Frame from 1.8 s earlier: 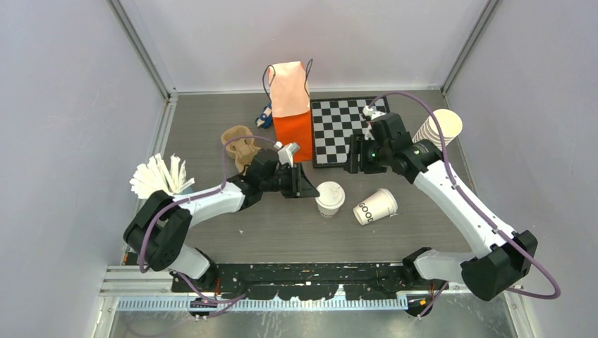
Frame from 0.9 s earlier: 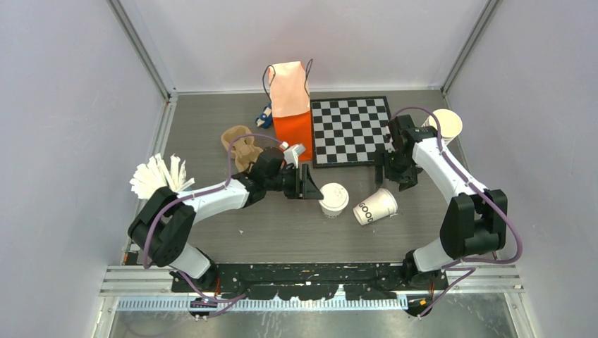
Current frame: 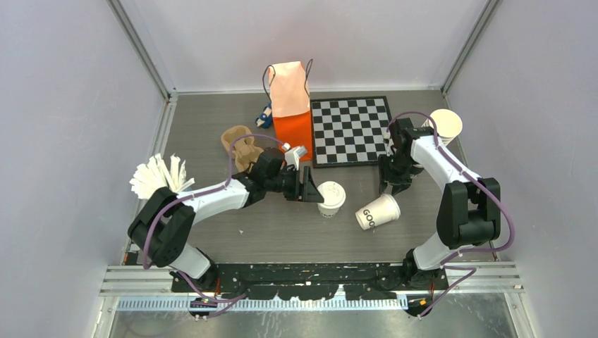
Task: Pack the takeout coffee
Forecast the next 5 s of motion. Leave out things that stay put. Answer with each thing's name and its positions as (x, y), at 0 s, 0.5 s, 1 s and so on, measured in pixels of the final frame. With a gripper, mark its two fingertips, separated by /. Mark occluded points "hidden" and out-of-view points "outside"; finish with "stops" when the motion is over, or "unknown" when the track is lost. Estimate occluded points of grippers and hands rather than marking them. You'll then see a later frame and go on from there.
white lidded coffee cup: (330, 199) (330, 199) (330, 199) (330, 199) (330, 199) (330, 199) (330, 199) (330, 199) (331, 199) (341, 195) (353, 189)
white lidded cup printed GOOD: (378, 212) (377, 210) (376, 213) (388, 196) (406, 192) (412, 193) stops
robot's left gripper: (313, 199)/(323, 200) (314, 196)/(325, 197) (312, 197)/(324, 198) (311, 195)/(322, 197) (306, 198)/(317, 200) (304, 198)/(315, 200) (302, 198)/(314, 201) (303, 200)/(315, 201) (309, 201)/(319, 201) (321, 197)/(330, 197) (340, 191)/(347, 191)
robot's right gripper: (381, 193)/(393, 194) (379, 196)/(396, 198) (384, 197)/(390, 198) (396, 183)/(401, 184) (406, 175)/(412, 173) (413, 177)/(418, 174) (404, 181)/(413, 177) (387, 174)/(407, 171) (343, 175)/(361, 176) (343, 177)/(361, 178) (355, 169)/(373, 170)

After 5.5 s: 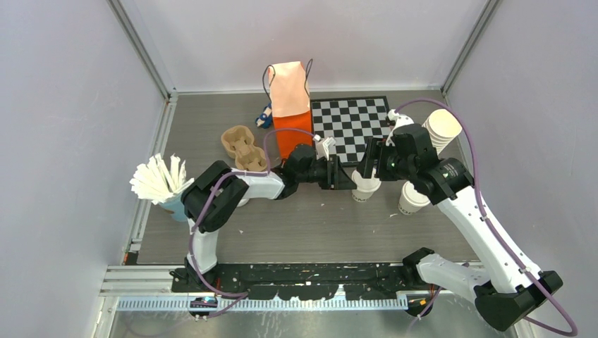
orange paper bag: (292, 113) (292, 113) (292, 113) (292, 113) (292, 112) (292, 112) (293, 114) (306, 145) (303, 185) (307, 194) (307, 194)
robot's left gripper: (349, 186)/(356, 186) (328, 174)/(342, 177) (272, 122)/(297, 125) (271, 109)/(288, 110) (268, 104)/(287, 104) (265, 102)/(279, 102) (277, 111)/(278, 111) (279, 139)/(280, 140) (272, 174)/(273, 174) (252, 155)/(280, 164) (228, 118)/(260, 110)
robot's right gripper: (359, 168)/(379, 169) (359, 168)/(379, 168) (358, 171)/(378, 171) (349, 177)/(367, 175) (347, 181)/(364, 178) (346, 181)/(364, 178) (347, 181)/(365, 178) (353, 171)/(373, 168) (358, 169)/(378, 166) (357, 170)/(381, 167) (373, 188)/(396, 190)

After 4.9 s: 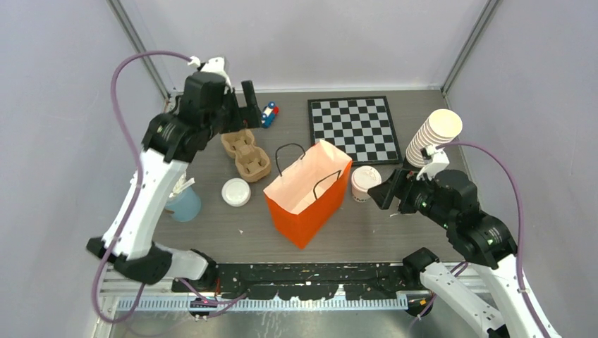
brown cardboard cup carrier: (246, 153) (246, 153) (246, 153) (246, 153) (246, 153) (245, 150) (243, 130) (257, 107) (290, 113) (313, 125) (315, 143)
robot's left gripper: (227, 119)/(260, 113) (230, 136)/(251, 127) (238, 143)/(251, 136) (237, 148)/(248, 143) (238, 152)/(248, 148) (239, 149)/(246, 145) (237, 139)/(245, 136) (246, 98)/(255, 96) (278, 99)/(284, 100) (310, 121)/(316, 123) (311, 141)/(317, 145)
robot's right gripper: (369, 190)/(392, 190) (388, 173)/(415, 176) (385, 169)/(413, 171) (386, 166)/(413, 168) (386, 165)/(414, 167) (387, 165)/(415, 167) (385, 165)/(412, 168) (373, 163)/(398, 169) (369, 162)/(393, 169) (369, 159)/(393, 167) (362, 144)/(373, 161)

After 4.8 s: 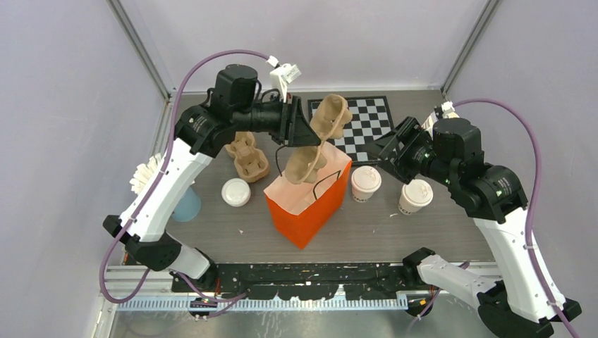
brown cardboard cup carrier: (318, 139) (311, 150) (306, 160) (303, 164) (301, 168) (304, 170) (308, 168) (310, 165) (309, 164) (304, 169) (302, 174)
robot's left gripper: (314, 137)/(320, 140) (306, 149)/(312, 153) (304, 157)/(310, 161) (301, 159)/(308, 163) (299, 162)/(307, 167) (303, 165)/(311, 169) (307, 165)/(315, 168) (310, 162)/(318, 165) (311, 159)/(319, 162) (304, 166)/(311, 169) (296, 170)/(304, 174)
robot's right gripper: (364, 147)/(379, 163) (344, 150)/(354, 167) (332, 158)/(339, 169) (337, 165)/(338, 165) stops

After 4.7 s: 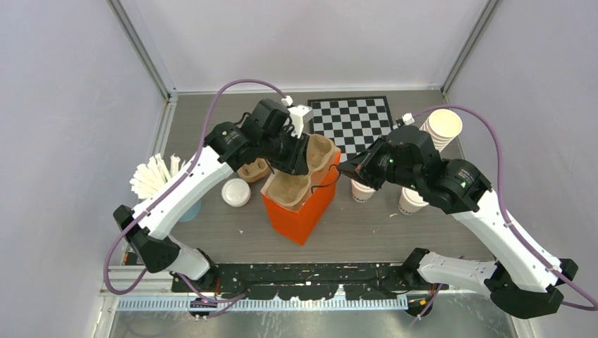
orange paper bag: (301, 191) (298, 191) (295, 191) (294, 190) (293, 190) (293, 190) (293, 190) (293, 190) (293, 190) (294, 196) (303, 206)
brown cardboard cup carrier: (303, 172) (301, 176) (296, 182) (294, 189) (293, 192) (293, 192) (293, 192) (293, 192) (293, 193) (294, 201) (302, 213)
robot's left gripper: (300, 167)/(307, 171) (298, 174)/(305, 178) (292, 179)/(300, 183) (291, 167)/(313, 177) (298, 145)/(327, 155) (272, 144)/(302, 149) (249, 167)/(278, 164) (246, 192)/(267, 188) (256, 184)/(268, 181) (240, 161)/(268, 156) (242, 198)/(264, 194)
robot's right gripper: (339, 168)/(339, 168) (339, 168)/(339, 168) (335, 169)/(335, 169) (333, 167)/(338, 173) (337, 152)/(355, 167) (361, 135)/(391, 140) (339, 130)/(365, 130) (319, 133)/(334, 131) (323, 148)/(326, 147) (329, 161)/(330, 161) (337, 173)/(351, 175)

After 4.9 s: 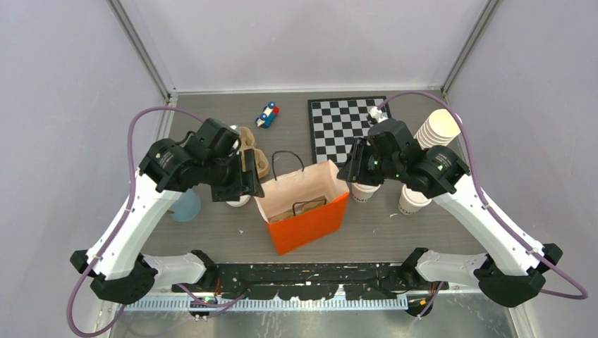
orange paper bag: (303, 206) (305, 204) (307, 203) (307, 199) stops
robot's left gripper: (240, 198)/(263, 193) (254, 201)/(267, 199) (262, 190)/(270, 191) (259, 188)/(268, 189) (258, 182)/(273, 184) (249, 173)/(269, 172) (255, 173)/(272, 171) (257, 172)/(271, 172) (262, 176)/(264, 176) (250, 178)/(276, 177) (242, 177)/(273, 176)
robot's right gripper: (339, 175)/(349, 177) (327, 166)/(349, 158) (327, 169)/(343, 161) (332, 162)/(339, 159) (338, 162)/(341, 160) (341, 170)/(347, 168) (331, 163)/(357, 157) (371, 145)/(402, 148) (362, 164)/(391, 166) (355, 168)/(383, 168) (355, 173)/(382, 173)

